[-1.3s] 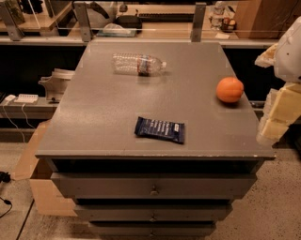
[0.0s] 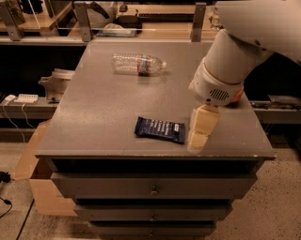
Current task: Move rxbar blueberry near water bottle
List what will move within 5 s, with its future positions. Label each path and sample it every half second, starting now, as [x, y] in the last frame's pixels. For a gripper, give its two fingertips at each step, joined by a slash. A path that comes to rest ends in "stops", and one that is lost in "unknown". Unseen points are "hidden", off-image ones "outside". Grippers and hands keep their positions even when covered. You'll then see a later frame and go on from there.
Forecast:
dark blue rxbar snack bar: [160, 130] [160, 130] [160, 130] [160, 130] [160, 130] [160, 130] [160, 131] [162, 126] [170, 106] [164, 100] [150, 83]
robot gripper: [194, 150]/[192, 128] [184, 149]/[182, 127] [174, 147]/[173, 126] [166, 148]/[166, 125] [160, 150]/[161, 126] [158, 142]/[159, 127] [158, 140]/[159, 128] [160, 135]/[162, 123] [168, 116]/[168, 104] [163, 109]/[163, 97] [149, 92]/[150, 81]

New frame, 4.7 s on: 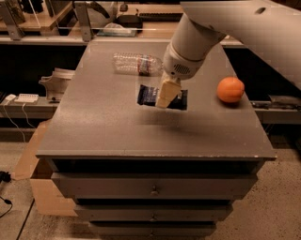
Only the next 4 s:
dark blue rxbar snack bar: [162, 97] [146, 79] [140, 73] [137, 72] [136, 72] [139, 71] [141, 82] stops
robot gripper: [161, 106]/[162, 95] [145, 87]/[146, 76] [138, 81]/[140, 71] [134, 79]/[137, 70] [133, 78]/[136, 69] [132, 77]/[138, 66] [126, 83]/[138, 65] [132, 83]/[143, 65] [148, 84]/[156, 65]

